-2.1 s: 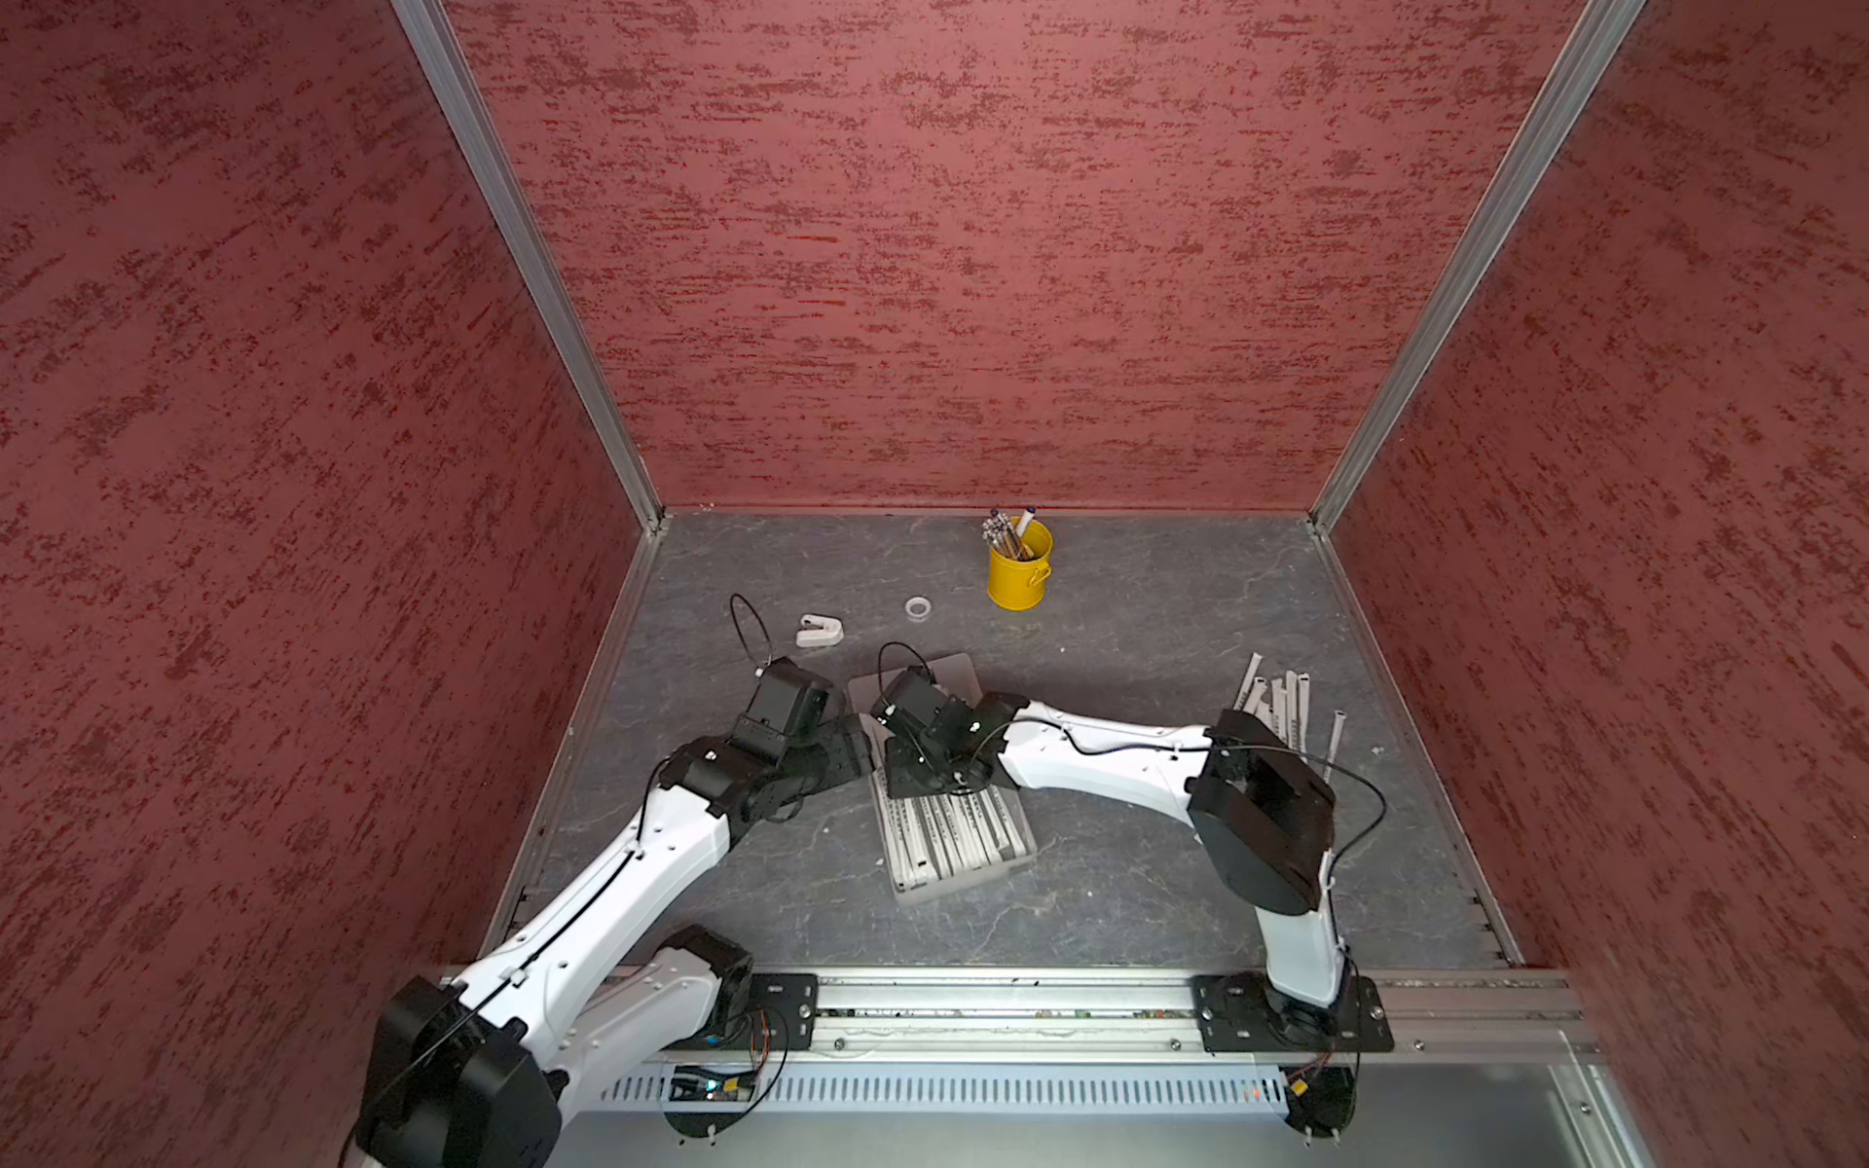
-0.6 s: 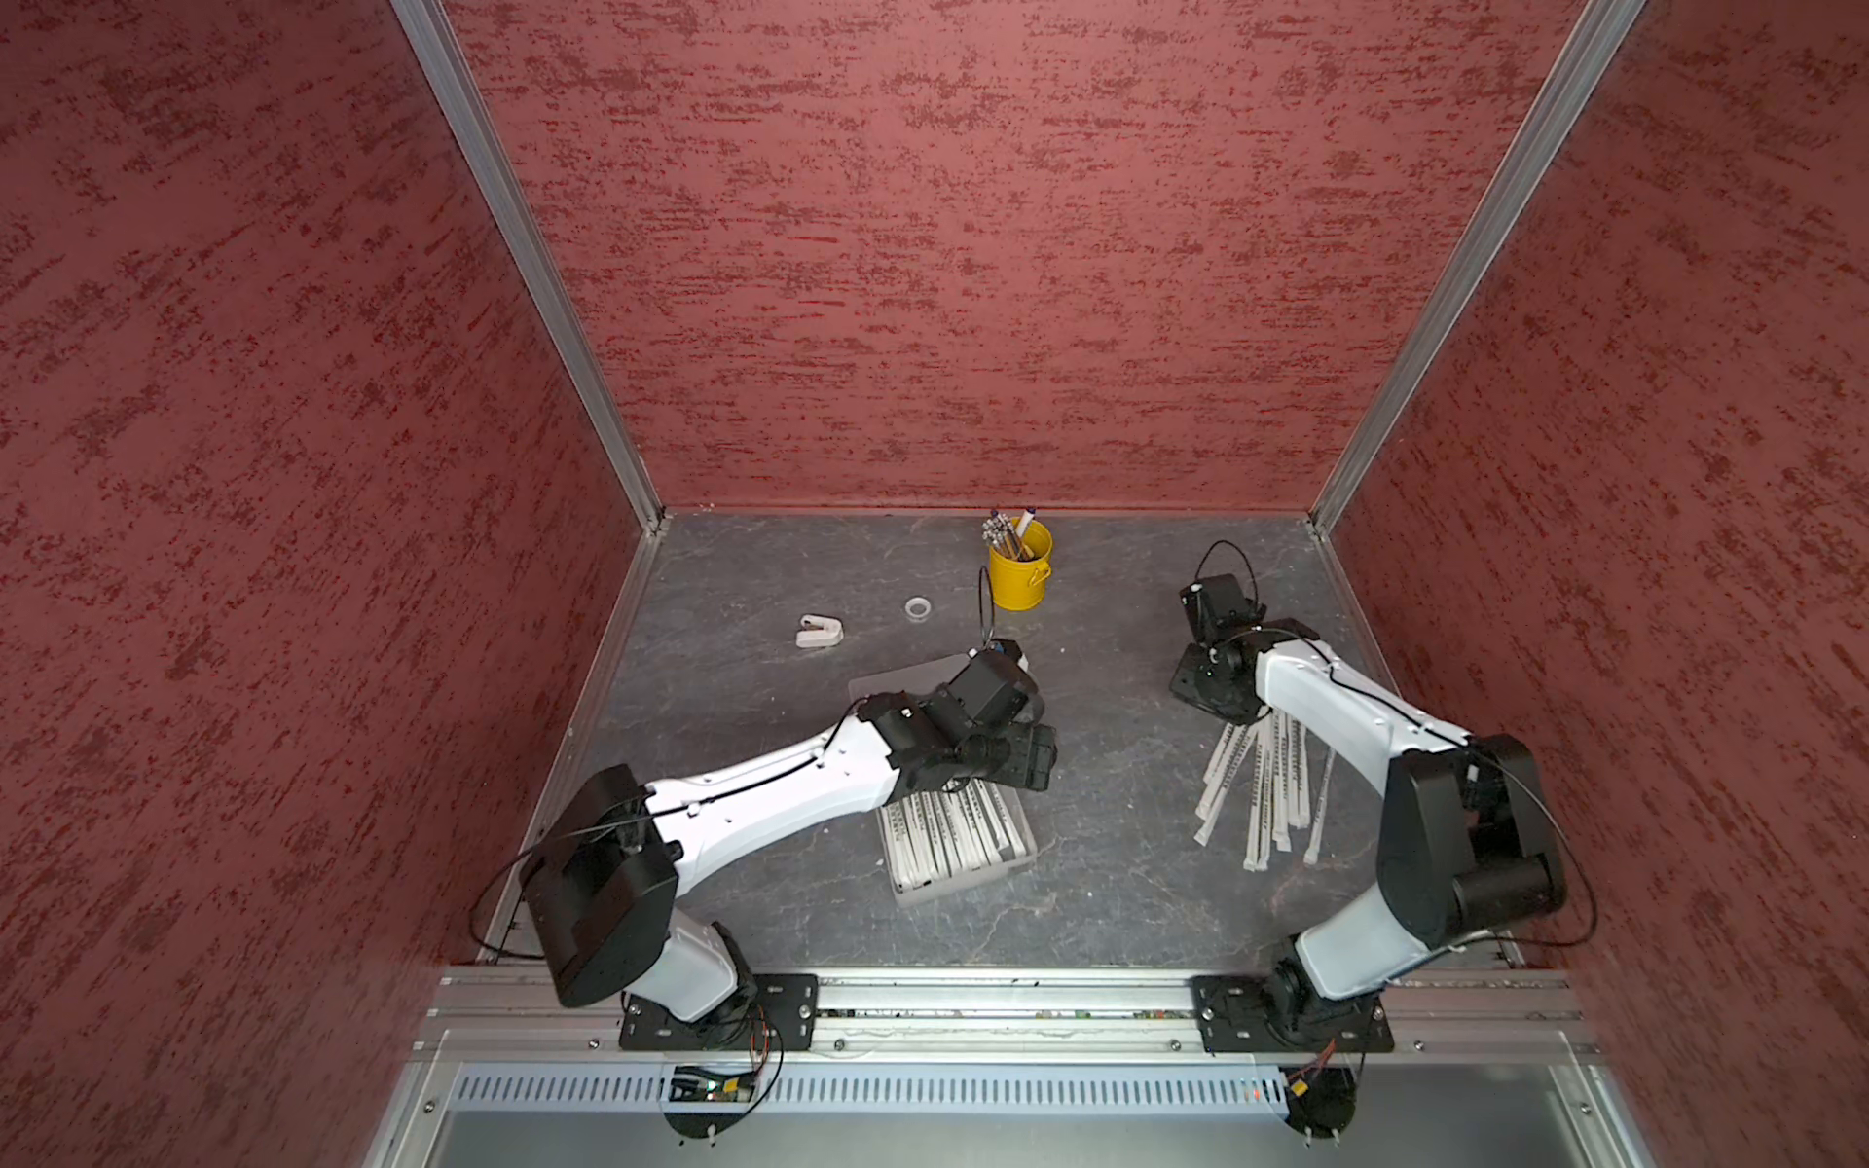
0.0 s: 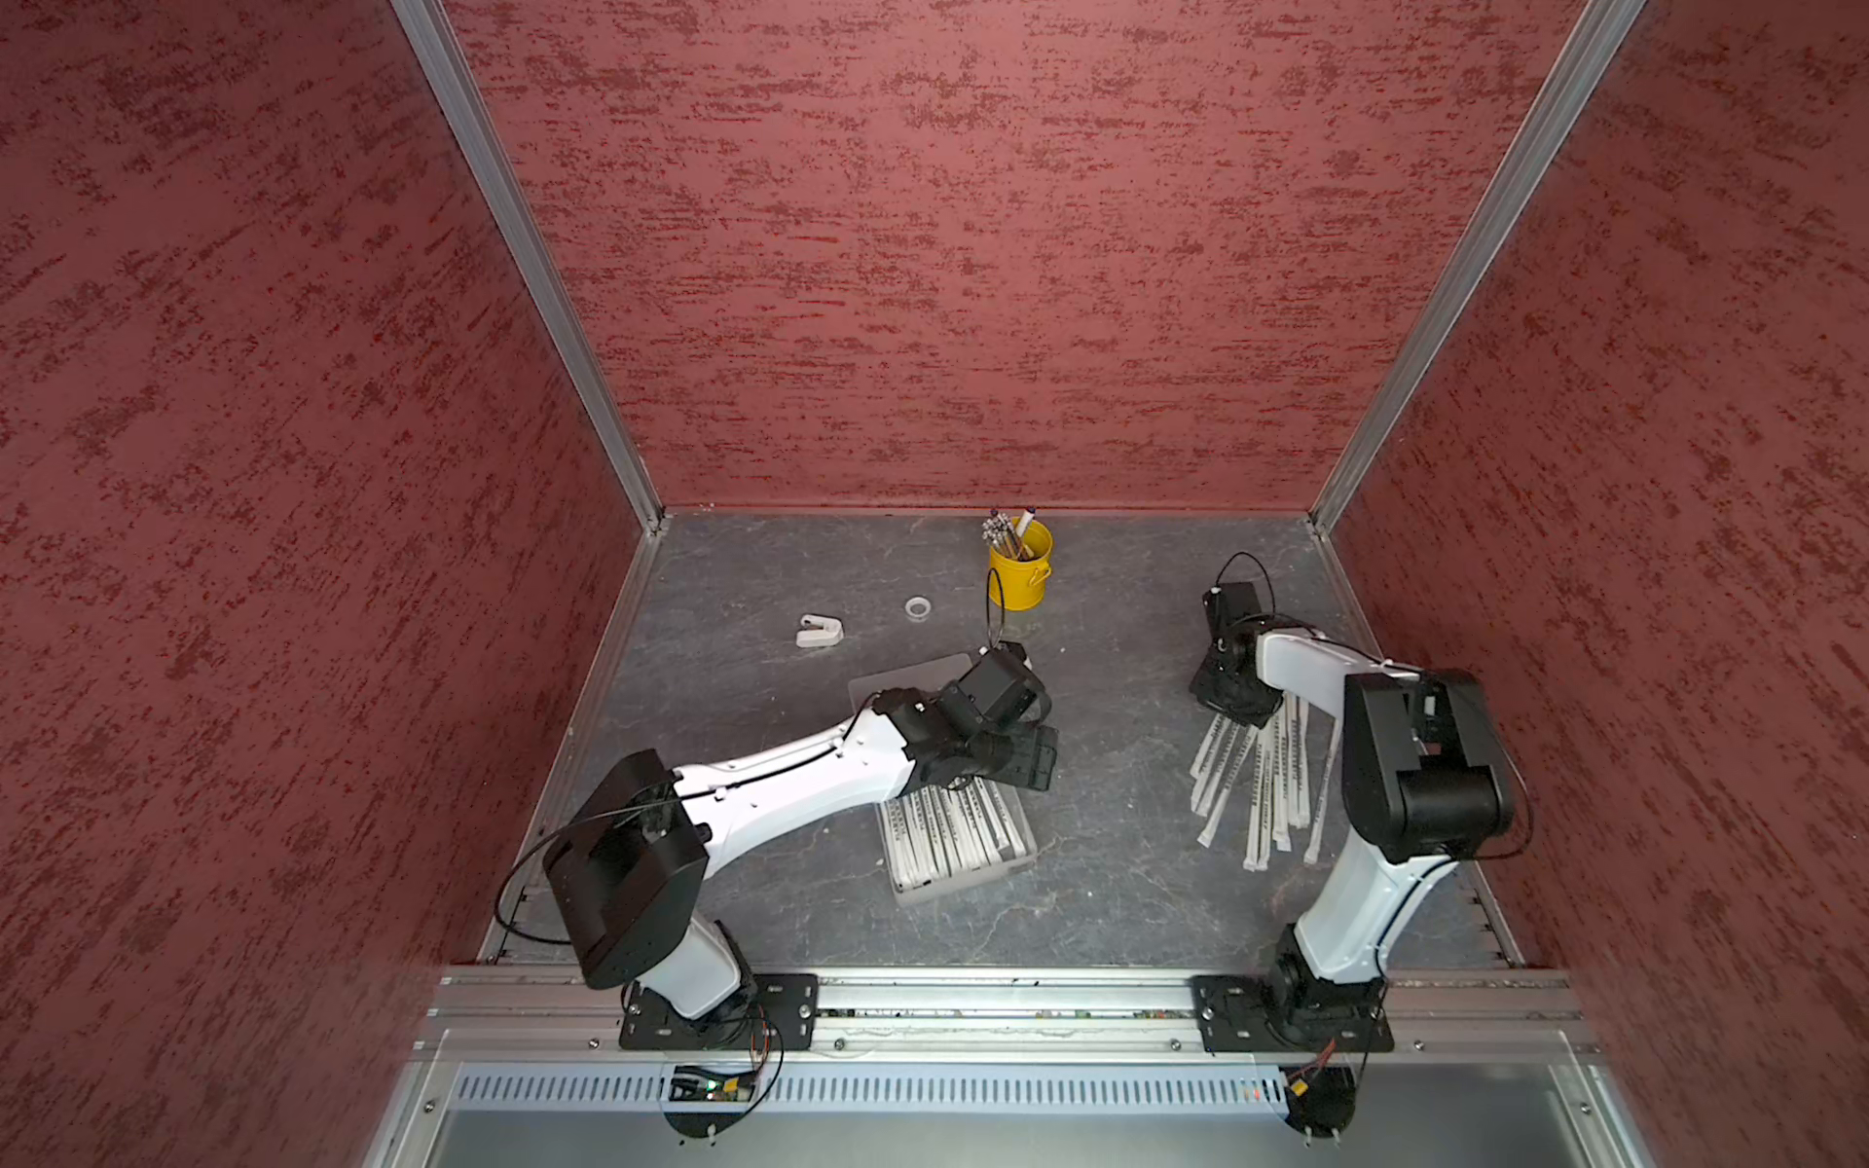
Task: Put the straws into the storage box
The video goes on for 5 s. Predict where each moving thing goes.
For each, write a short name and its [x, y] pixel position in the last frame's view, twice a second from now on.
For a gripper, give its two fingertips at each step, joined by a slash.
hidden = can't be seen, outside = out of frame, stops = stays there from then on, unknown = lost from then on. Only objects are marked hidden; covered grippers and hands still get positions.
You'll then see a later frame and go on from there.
paper-wrapped straw: [1221, 715] [1144, 730] [1098, 739] [1092, 739] [1051, 733] [900, 783] [905, 787] stops
paper-wrapped straw: [1221, 742] [1150, 762] [1107, 774] [1107, 774] [1107, 774] [1107, 774] [1107, 774] [1107, 774] [1107, 774] [1104, 771] [973, 777]
robot's left gripper: [990, 744]/[1053, 758] [944, 734]/[1007, 741] [911, 729]/[974, 731] [906, 736]/[968, 737] [838, 731]/[902, 720] [789, 756]/[852, 734] [789, 763]/[852, 741] [791, 753]/[854, 732] [955, 753]/[1018, 762] [946, 752]/[1010, 759] [818, 734]/[881, 719]
robot's right gripper: [1222, 703]/[1235, 710] [1107, 725]/[1115, 726] [1088, 699]/[1104, 699] [1088, 711]/[1094, 711] [1042, 694]/[1042, 694] [905, 751]/[905, 751] [900, 774]/[903, 773] [947, 743]/[964, 743] [1098, 742]/[1121, 743] [1100, 748]/[1102, 748] [917, 718]/[917, 718]

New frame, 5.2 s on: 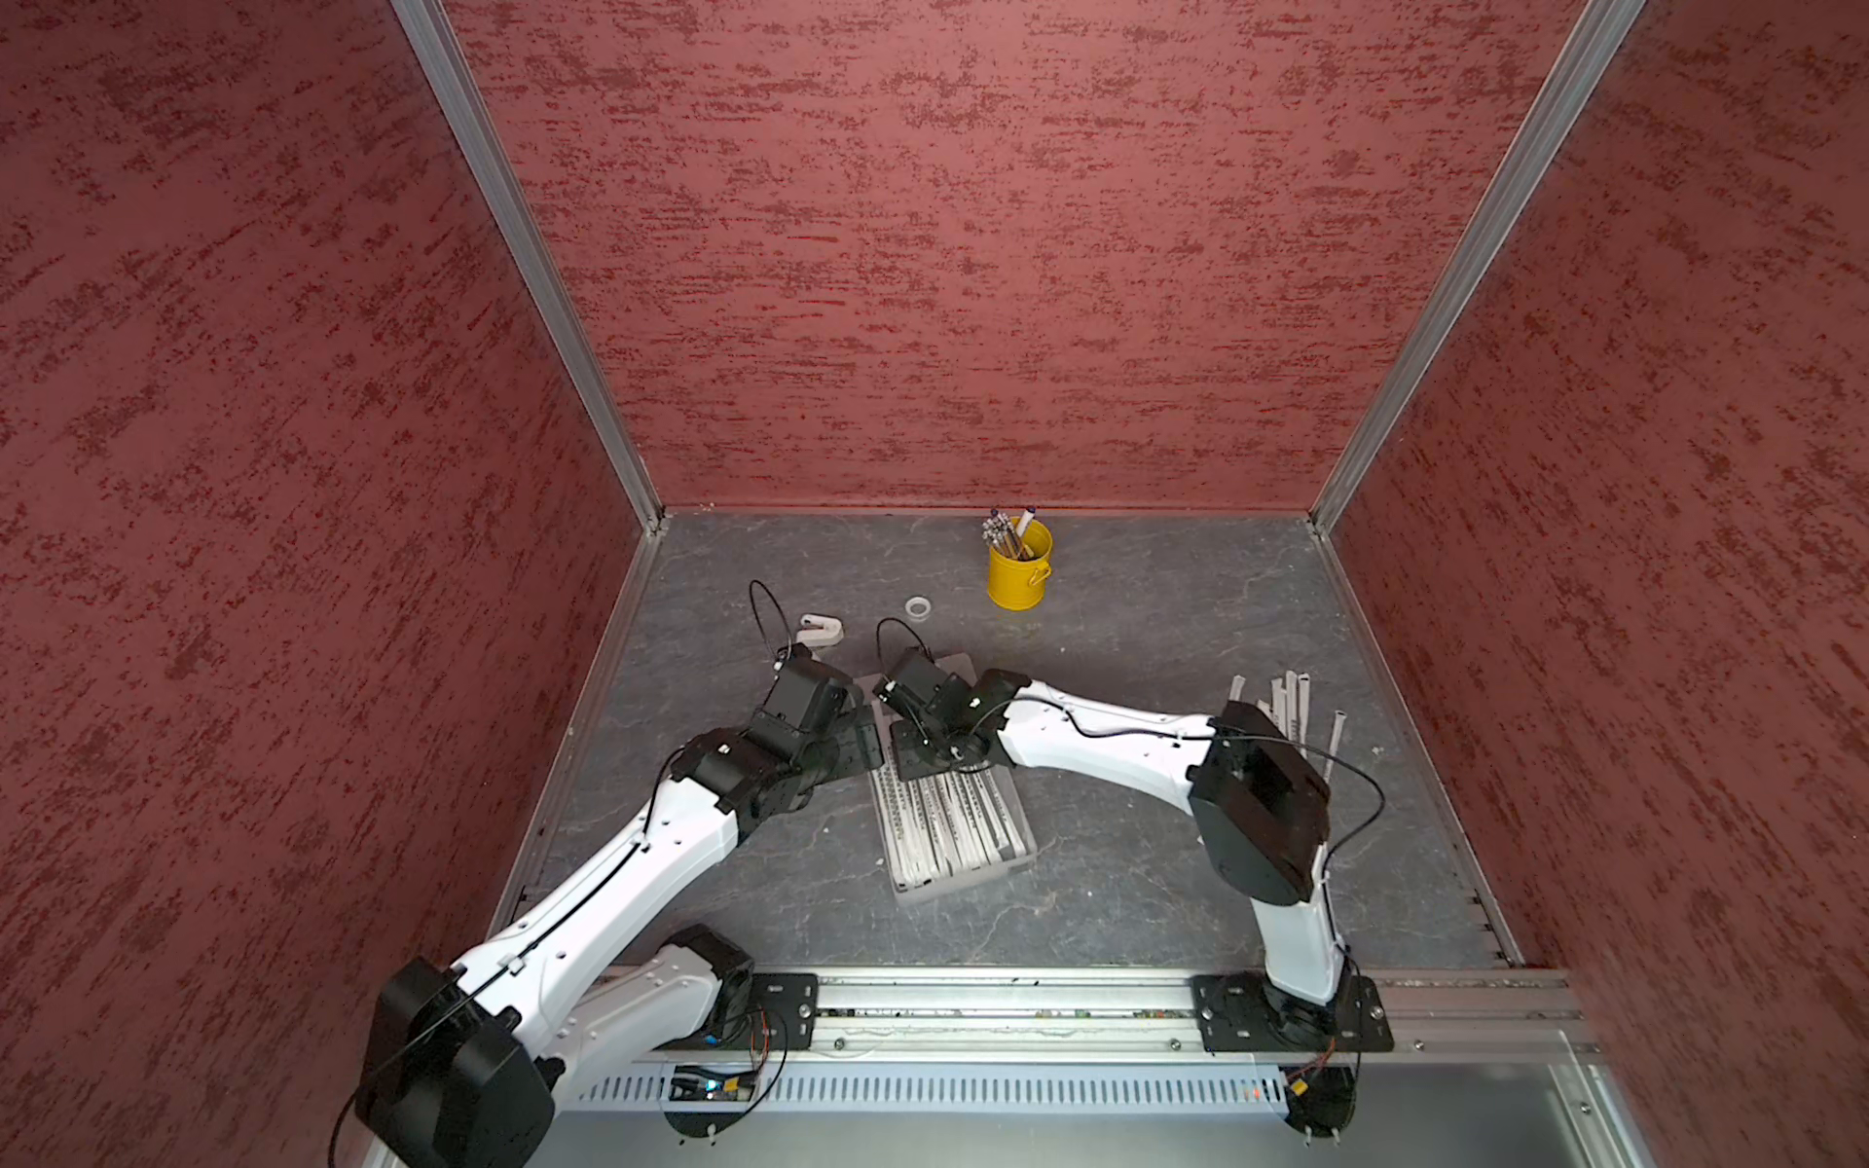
paper-wrapped straw: [1221, 748] [1221, 748] [1221, 748] [1221, 748] [1221, 748] [1167, 738] [1055, 723] [963, 770] [943, 791] stops
robot's left gripper: [812, 750]/[875, 733] [815, 759]/[878, 742] [816, 755]/[878, 738] [964, 737]/[1027, 747] [986, 751]/[1049, 766] [965, 742]/[1028, 752] [858, 733]/[922, 727] [814, 756]/[877, 741] [819, 758]/[882, 743] [852, 744]/[915, 736] [989, 753]/[1052, 768]
robot's right gripper: [918, 750]/[918, 750] [918, 776]/[919, 776] [917, 769]/[931, 767] [1135, 713]/[1165, 722] [1207, 718]/[1234, 731] [1210, 731]/[1216, 734] [1097, 710]/[1097, 710] [937, 760]/[937, 760] [934, 781]/[936, 781] [996, 714]/[1014, 716] [1217, 733]/[1250, 752]

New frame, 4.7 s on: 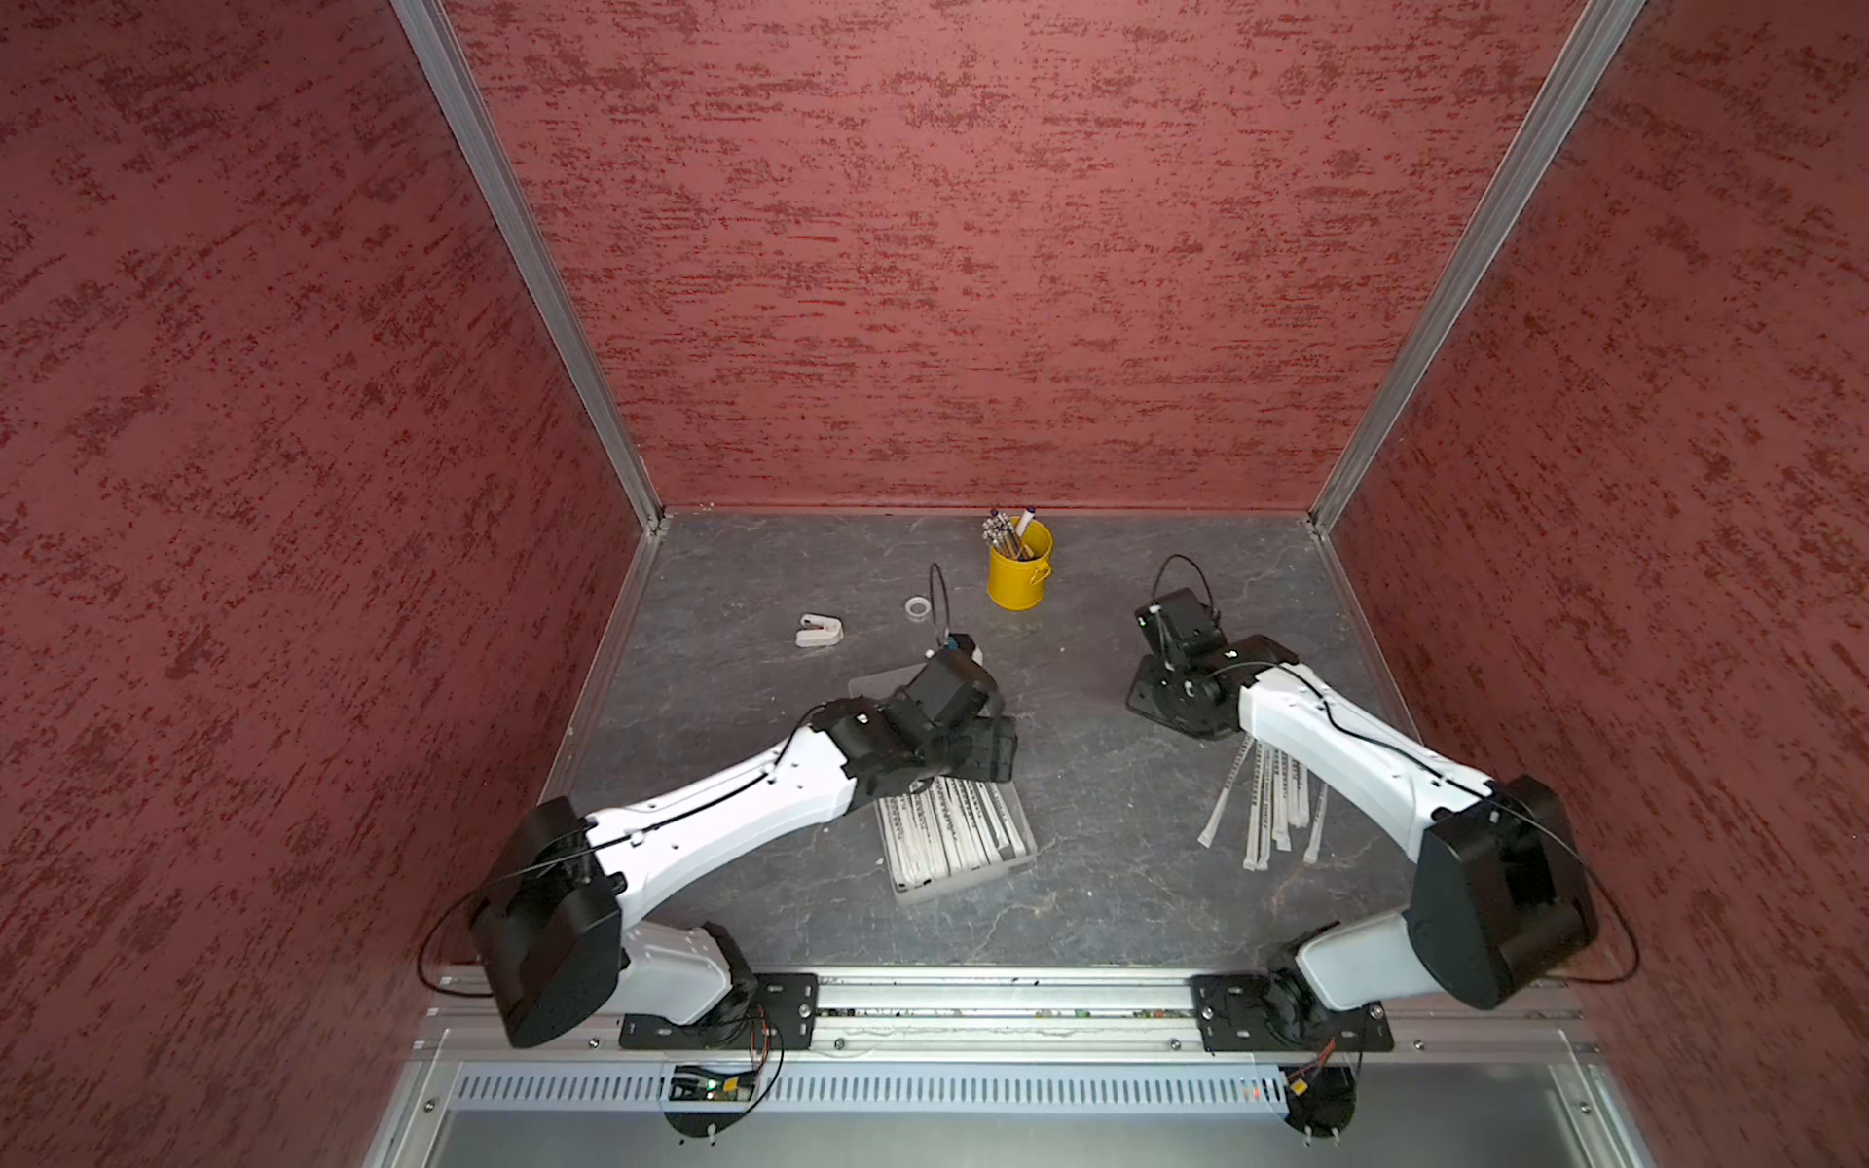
paper-wrapped straw: [1235, 771] [1235, 771] [1128, 727] [1027, 726] [955, 780] stops
paper-wrapped straw: [1259, 785] [1259, 785] [1259, 785] [1259, 785] [1259, 785] [1259, 785] [1259, 785] [1216, 779] [1163, 771] [1047, 769] [951, 776]
robot's left gripper: [950, 736]/[1014, 744] [989, 754]/[1052, 770] [938, 737]/[1001, 743] [836, 743]/[900, 731] [847, 756]/[909, 742] [910, 732]/[972, 728] [1039, 757]/[1100, 775] [1022, 753]/[1084, 769] [914, 740]/[977, 742] [828, 752]/[889, 736] [840, 761]/[900, 744]
robot's right gripper: [1138, 699]/[1171, 711] [1225, 751]/[1249, 766] [1201, 755]/[1201, 755] [959, 713]/[959, 713] [949, 764]/[949, 764] [1059, 693]/[1078, 698] [1236, 736]/[1267, 754] [1241, 754]/[1255, 763] [1188, 753]/[1189, 753] [1024, 693]/[1025, 693] [958, 743]/[958, 743]

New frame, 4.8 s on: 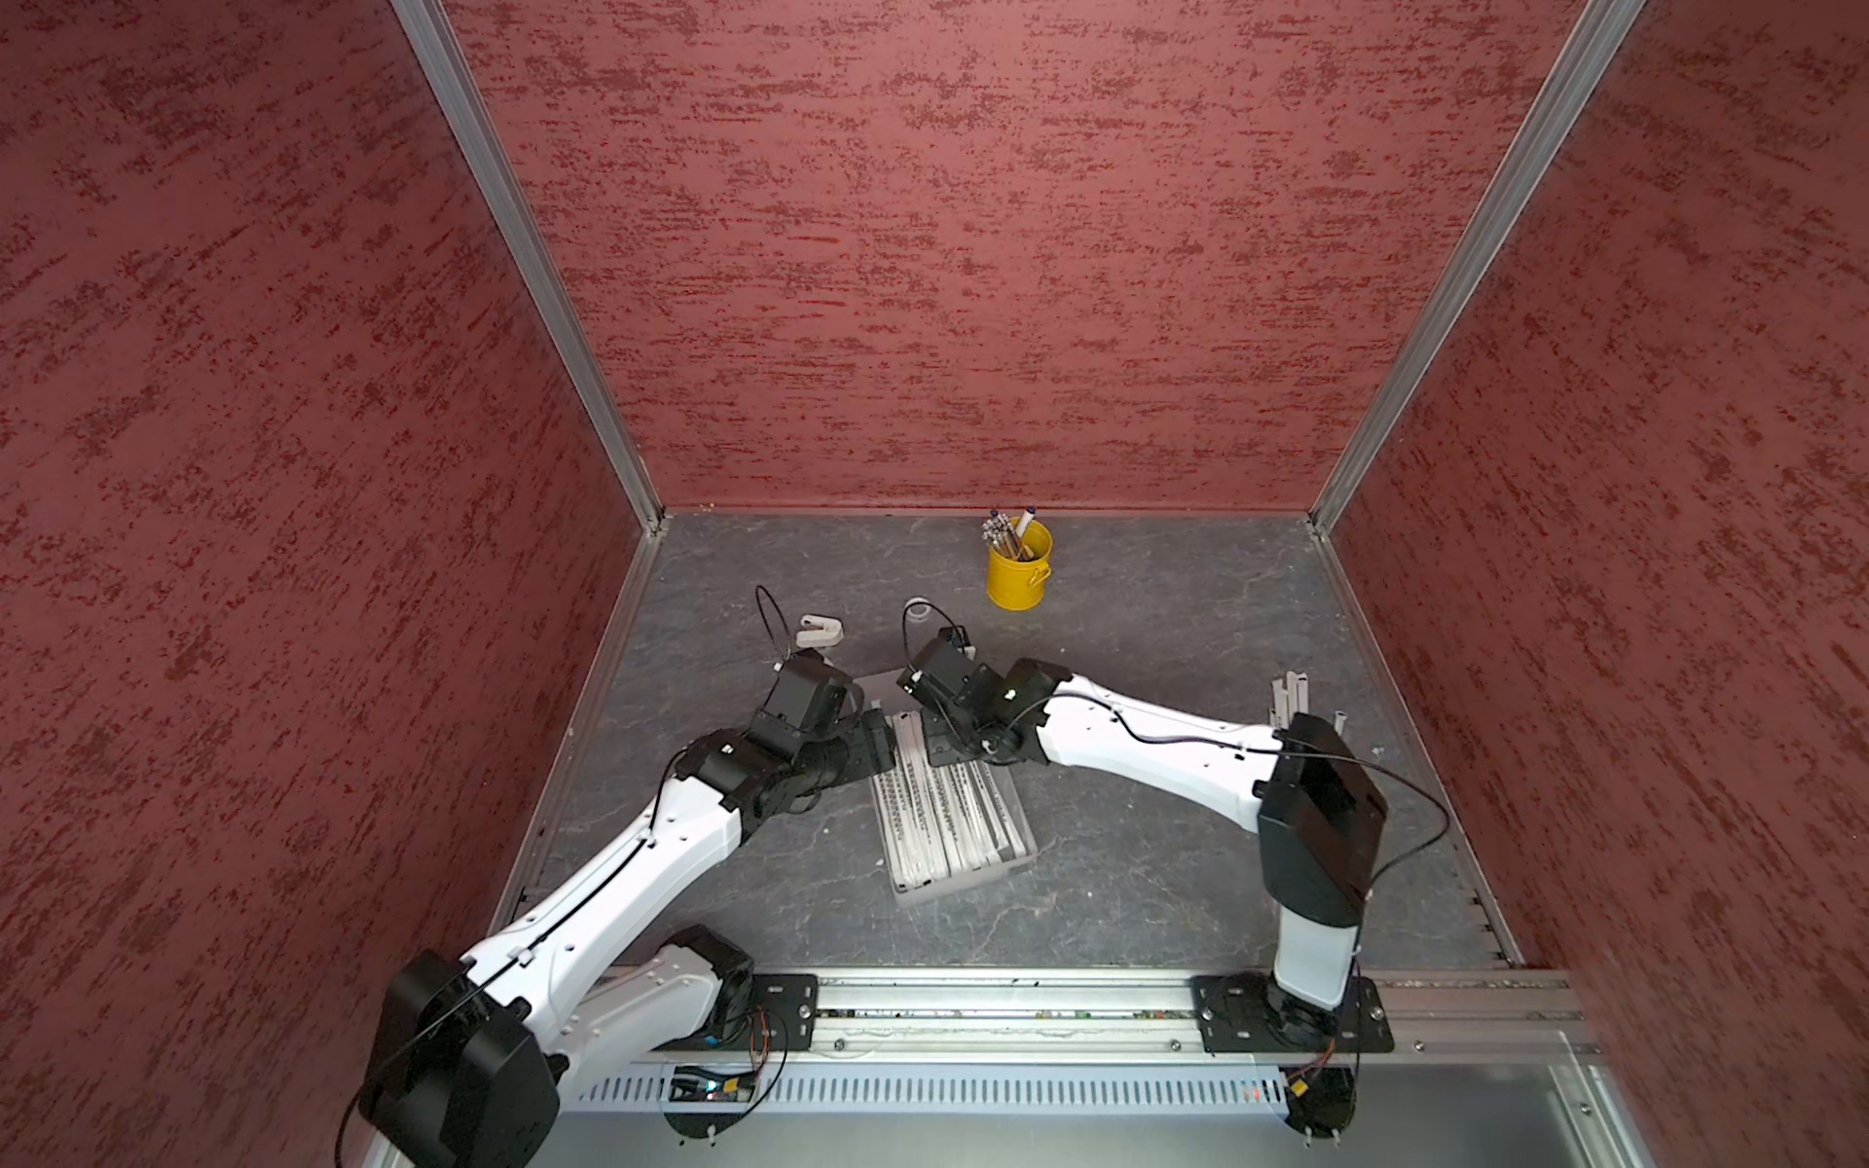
paper-wrapped straw: [1276, 788] [1276, 788] [1276, 788] [1275, 788] [1274, 788] [1270, 788] [1166, 758] [1046, 749] [966, 771] stops
robot's left gripper: [832, 757]/[893, 739] [852, 764]/[912, 749] [856, 764]/[916, 750] [953, 731]/[1018, 736] [1070, 716]/[1140, 734] [1059, 723]/[1129, 743] [960, 719]/[1015, 724] [858, 740]/[916, 730] [841, 762]/[899, 745] [847, 760]/[905, 743] [874, 733]/[934, 722]
robot's right gripper: [954, 729]/[954, 729] [957, 752]/[957, 752] [954, 757]/[966, 755] [1133, 708]/[1153, 715] [1246, 739]/[1278, 764] [1249, 751]/[1269, 767] [1165, 749]/[1168, 750] [1008, 697]/[1008, 697] [961, 745]/[962, 745] [967, 746]/[972, 745] [1056, 683]/[1075, 685]

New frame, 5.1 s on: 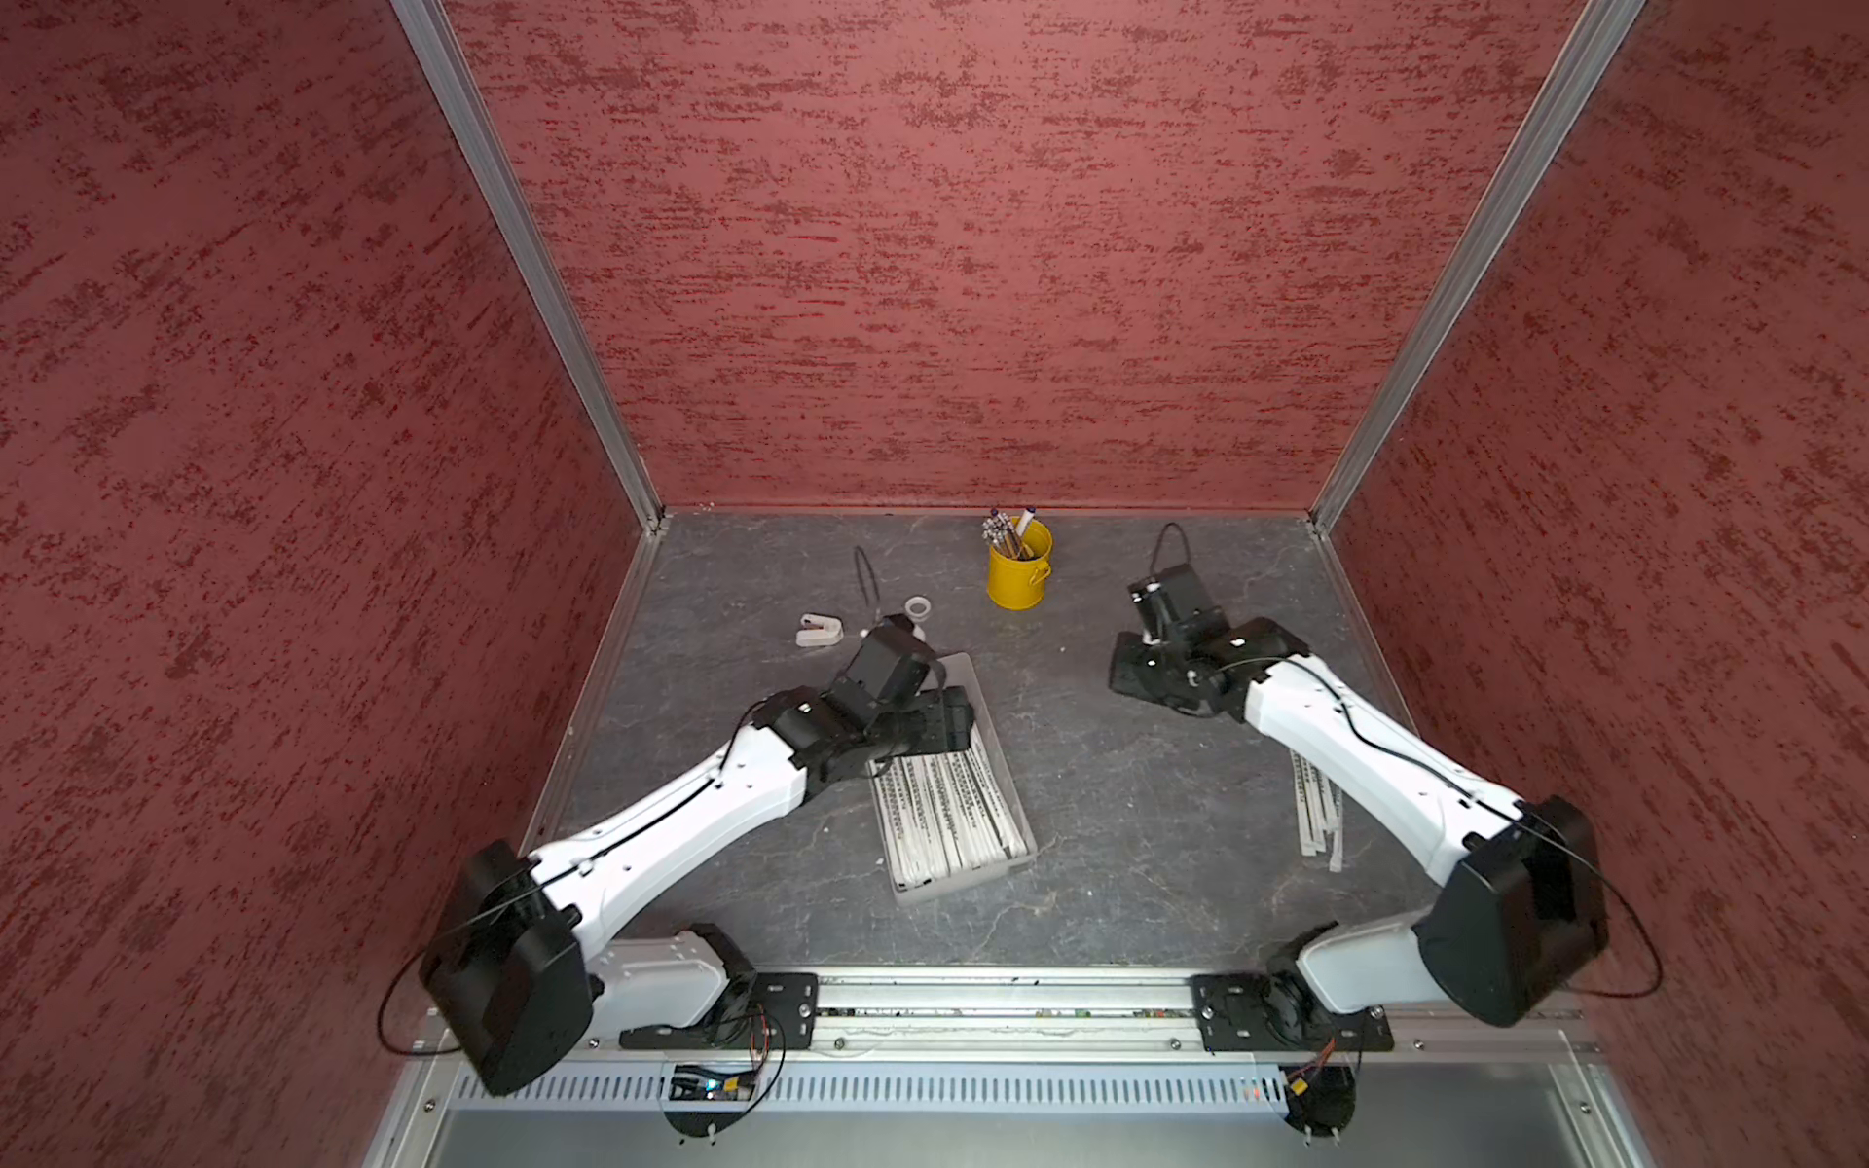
paper-wrapped straw: [1297, 768] [1297, 768] [1289, 764] [1255, 759] [1213, 762] [1204, 760] [1203, 759] [1201, 759] [1159, 763] [1130, 756] [1114, 731]
paper-wrapped straw: [1305, 768] [1305, 768] [1300, 764] [1266, 759] [1225, 762] [1213, 760] stops
robot's left gripper: [913, 723]/[974, 717] [1025, 726]/[1088, 735] [1010, 721]/[1071, 728] [1010, 721]/[1071, 728] [962, 728]/[1023, 732] [949, 733]/[1011, 735] [942, 735]/[1005, 736] [938, 737]/[1000, 738] [932, 737]/[995, 736] [930, 702]/[994, 698] [913, 697]/[978, 691]
robot's right gripper: [1115, 672]/[1139, 678] [1265, 721]/[1305, 746] [1273, 734]/[1309, 757] [1250, 737]/[1271, 749] [1198, 734]/[1225, 744] [1193, 738]/[1211, 743] [1177, 728]/[1201, 732] [1176, 733]/[1196, 735] [1152, 739]/[1157, 740] [1128, 741]/[1129, 741] [1129, 700]/[1130, 700]

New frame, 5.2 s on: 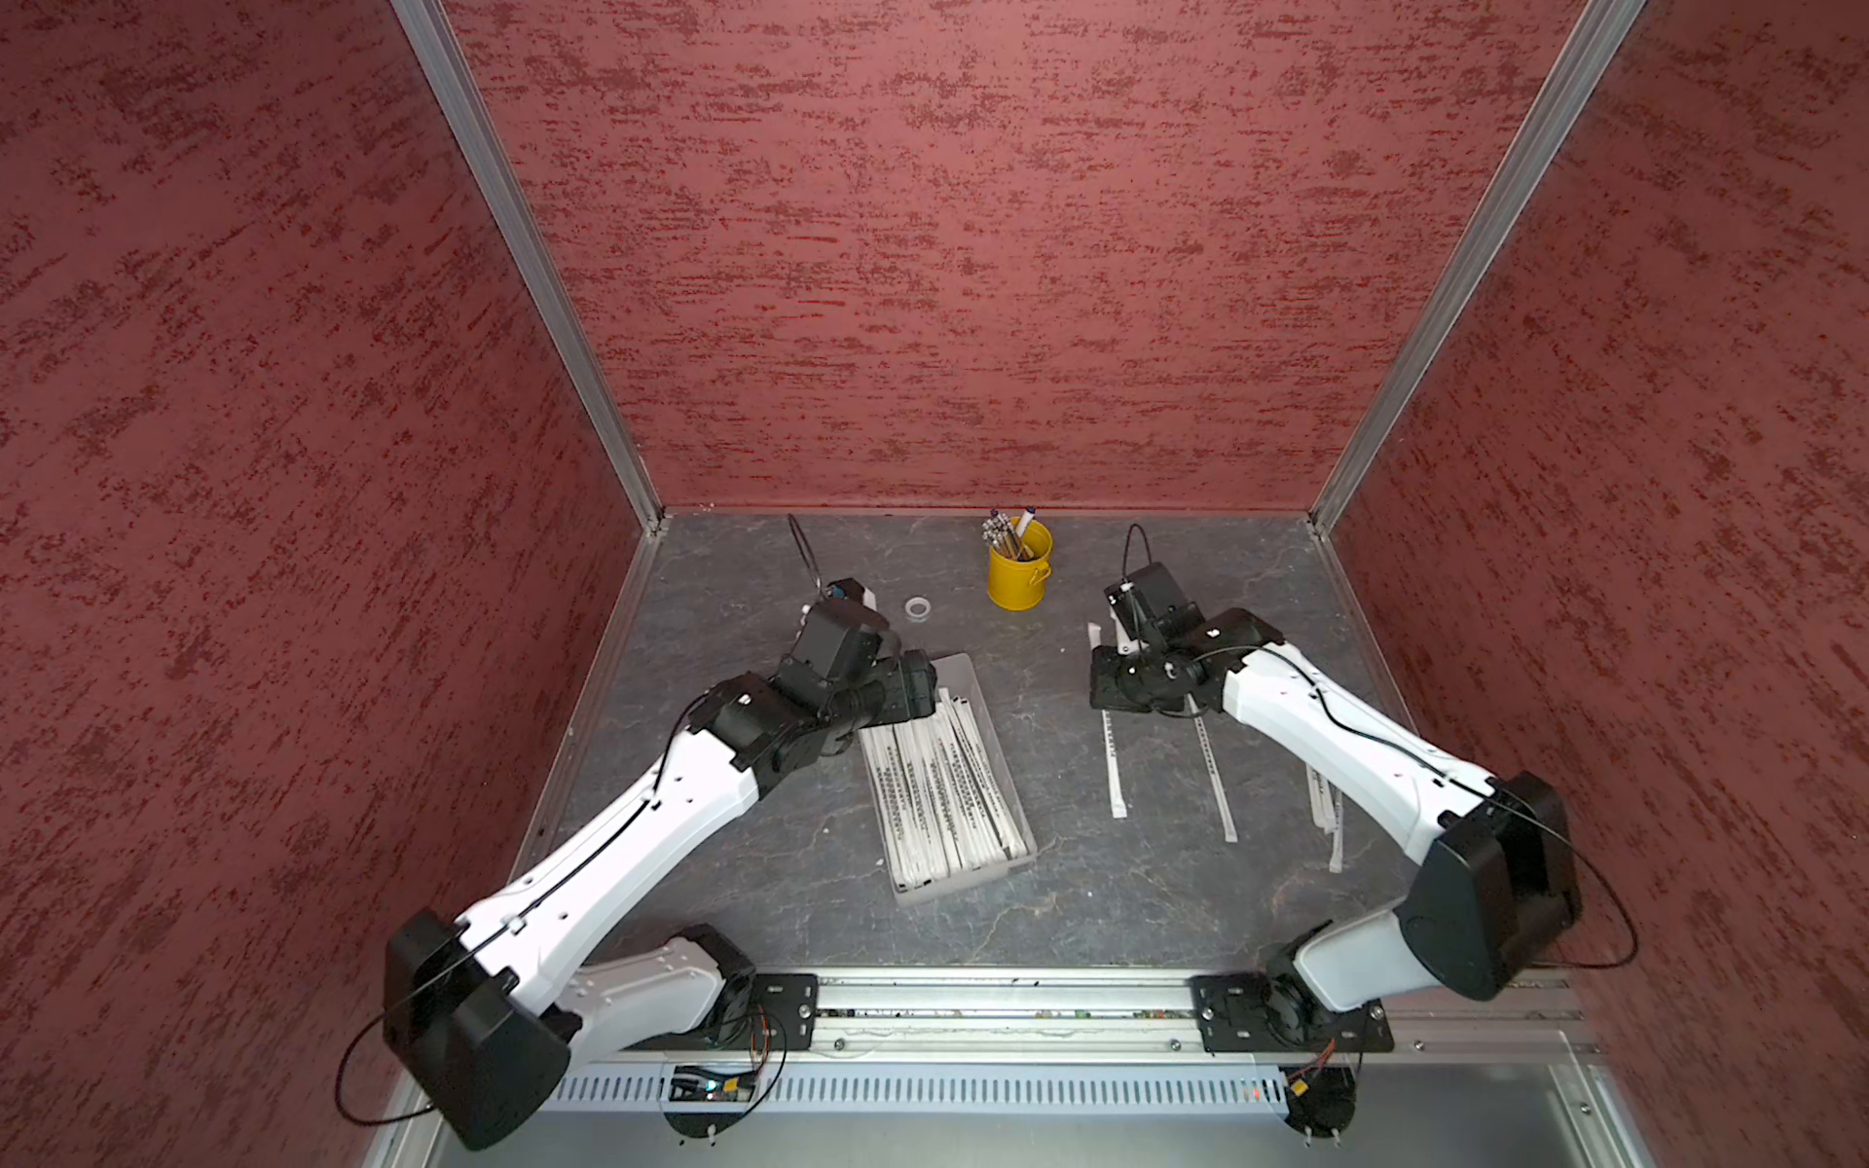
paper-wrapped straw: [1107, 718] [972, 760] [972, 771] stops
paper-wrapped straw: [1209, 759] [1209, 759] [1209, 759] [1209, 759] [1209, 759] [1209, 759] [1120, 723] [1012, 737] [981, 769] stops
robot's left gripper: [867, 687]/[934, 676] [808, 742]/[876, 726] [811, 740]/[877, 724] [821, 734]/[887, 719] [860, 721]/[925, 711] [888, 717]/[951, 708] [854, 714]/[917, 700] [842, 733]/[906, 717] [846, 740]/[909, 724] [857, 735]/[921, 722] [1025, 743]/[1092, 757]
robot's right gripper: [1101, 691]/[1102, 691] [970, 730]/[970, 729] [962, 739]/[972, 738] [964, 726]/[996, 723] [1142, 692]/[1178, 701] [1185, 742]/[1219, 754] [1164, 732]/[1164, 732] [953, 716]/[953, 716] [988, 756]/[988, 756] [1008, 723]/[1028, 722] [1269, 727]/[1312, 755]

